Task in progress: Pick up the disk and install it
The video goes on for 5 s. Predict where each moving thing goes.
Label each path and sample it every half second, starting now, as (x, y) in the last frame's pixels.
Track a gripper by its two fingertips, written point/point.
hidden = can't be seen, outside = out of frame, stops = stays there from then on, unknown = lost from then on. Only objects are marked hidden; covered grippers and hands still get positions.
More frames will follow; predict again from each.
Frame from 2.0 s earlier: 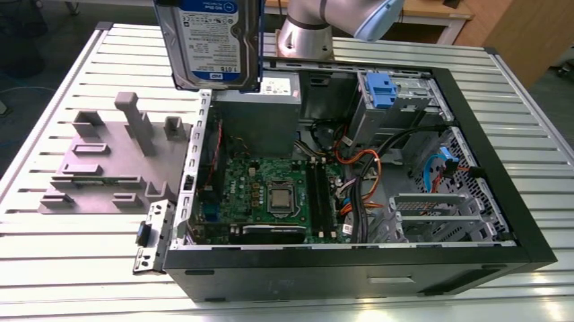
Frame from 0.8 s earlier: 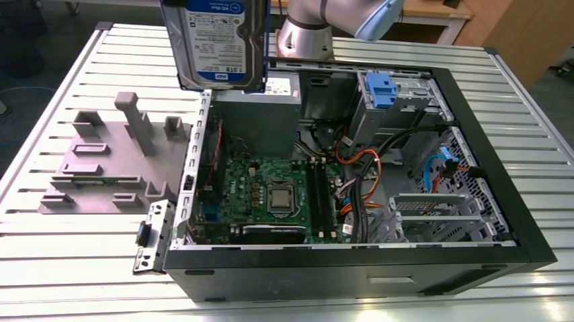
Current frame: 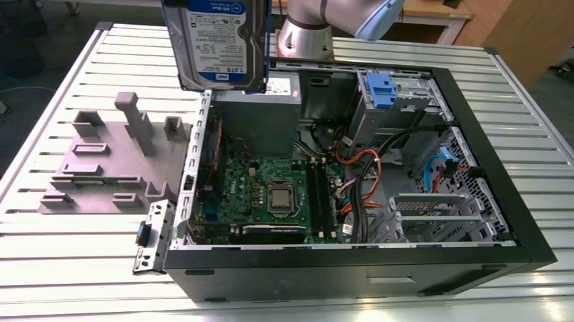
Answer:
hard drive in blue caddy: (219, 29) (220, 29) (221, 30) (223, 31) (224, 32) (224, 32) (225, 32) (227, 32) stops
black Robotiq gripper: (176, 4)/(178, 0) (177, 5)/(180, 0) (179, 6)/(182, 0) (181, 7)/(183, 0) (181, 7)/(184, 0) (182, 8)/(185, 0) (183, 8)/(186, 0) (185, 8)/(188, 0) stops

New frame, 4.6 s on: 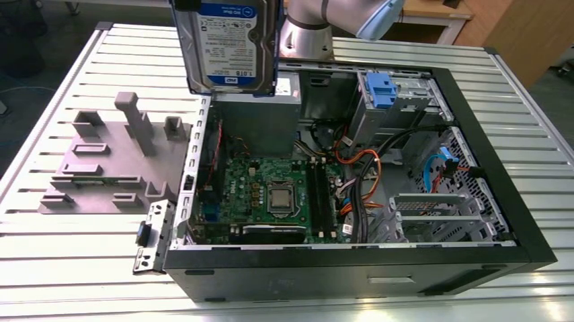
hard drive in blue caddy: (229, 32) (230, 32) (231, 32) (231, 32) (233, 34) (237, 36) (251, 37) (264, 37) (275, 38) (282, 39) (283, 43)
black Robotiq gripper: (187, 8)/(190, 0) (189, 8)/(192, 0) (190, 8)/(193, 0) (190, 8)/(193, 0) (191, 10)/(194, 1) (196, 13)/(199, 3) (212, 14)/(214, 4) (227, 15)/(229, 5) (240, 16)/(241, 6) (247, 18)/(248, 8) (247, 22)/(248, 11)

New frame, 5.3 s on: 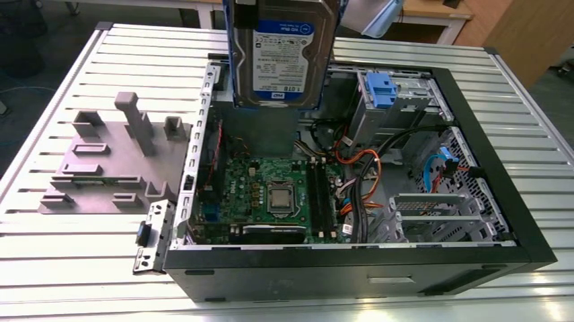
hard drive in blue caddy: (283, 46) (290, 49) (303, 51) (306, 53) (307, 58) (307, 64) (308, 68) (311, 72) (316, 74) (325, 76) (336, 78)
black Robotiq gripper: (247, 25)/(248, 14) (254, 28)/(255, 17) (270, 30)/(270, 19) (273, 32)/(273, 22) (273, 38)/(273, 27) (273, 44)/(273, 34) (274, 49)/(274, 38) (277, 53)/(277, 42) (282, 55)/(282, 44) (294, 57)/(293, 46) (307, 59)/(306, 48)

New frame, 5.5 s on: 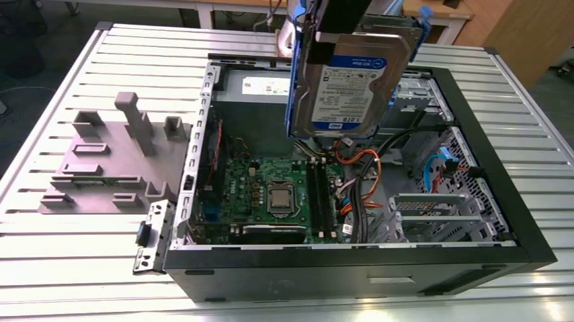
hard drive in blue caddy: (347, 80) (351, 87) (354, 95) (364, 101) (378, 105) (397, 107) (410, 113) (421, 120) (430, 126) (436, 131) (442, 136)
black Robotiq gripper: (319, 61)/(318, 50) (323, 70)/(322, 59) (326, 79)/(326, 67) (338, 85)/(336, 74) (354, 90)/(352, 79) (377, 93)/(374, 81) (392, 99)/(389, 87) (406, 107)/(403, 95) (416, 114)/(412, 101) (423, 120)/(419, 107) (430, 126)/(426, 113)

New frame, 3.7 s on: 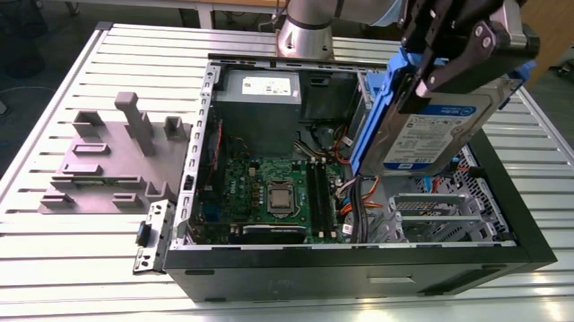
hard drive in blue caddy: (426, 123) (432, 128) (438, 133) (444, 138) (450, 143) (453, 145) (455, 147) (457, 149) (458, 151) (459, 152) (462, 153)
black Robotiq gripper: (412, 110)/(408, 98) (419, 116)/(415, 104) (426, 122)/(422, 110) (433, 128)/(428, 116) (439, 134)/(435, 122) (443, 136)/(438, 123) (446, 138)/(441, 125) (447, 141)/(443, 127) (448, 143)/(444, 129) (449, 144)/(445, 131) (454, 145)/(449, 131)

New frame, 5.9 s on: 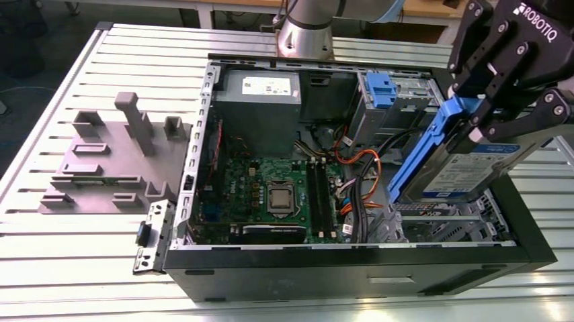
hard drive in blue caddy: (467, 157) (469, 160) (470, 162) (471, 165) (473, 167) (471, 169) (470, 171) stops
black Robotiq gripper: (461, 149)/(457, 136) (463, 152)/(458, 139) (465, 155)/(460, 142) (467, 158)/(462, 144) (468, 160)/(464, 147) (467, 163)/(463, 149) (466, 164)/(462, 151) stops

